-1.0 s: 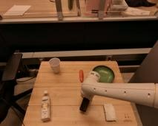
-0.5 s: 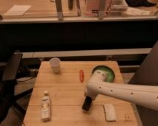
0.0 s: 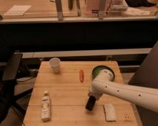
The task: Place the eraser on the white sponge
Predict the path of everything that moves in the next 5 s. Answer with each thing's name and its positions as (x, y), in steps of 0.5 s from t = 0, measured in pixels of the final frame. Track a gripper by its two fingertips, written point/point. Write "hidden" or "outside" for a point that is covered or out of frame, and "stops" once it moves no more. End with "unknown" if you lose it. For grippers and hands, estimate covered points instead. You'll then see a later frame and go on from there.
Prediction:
black eraser: (91, 103) (95, 103) (97, 104) (100, 104) (102, 105) (103, 105) (104, 105) (104, 105) (105, 105) (103, 104) (100, 102)
robot's right gripper: (91, 97)/(90, 97) (95, 97)/(94, 97) (98, 98)/(97, 97) (100, 98)/(99, 98) (102, 99)/(101, 98) (103, 99)/(102, 99) (104, 100)/(102, 99) (106, 101)/(100, 98) (109, 102)/(98, 97) (109, 103)/(98, 97) (106, 101)/(102, 99)

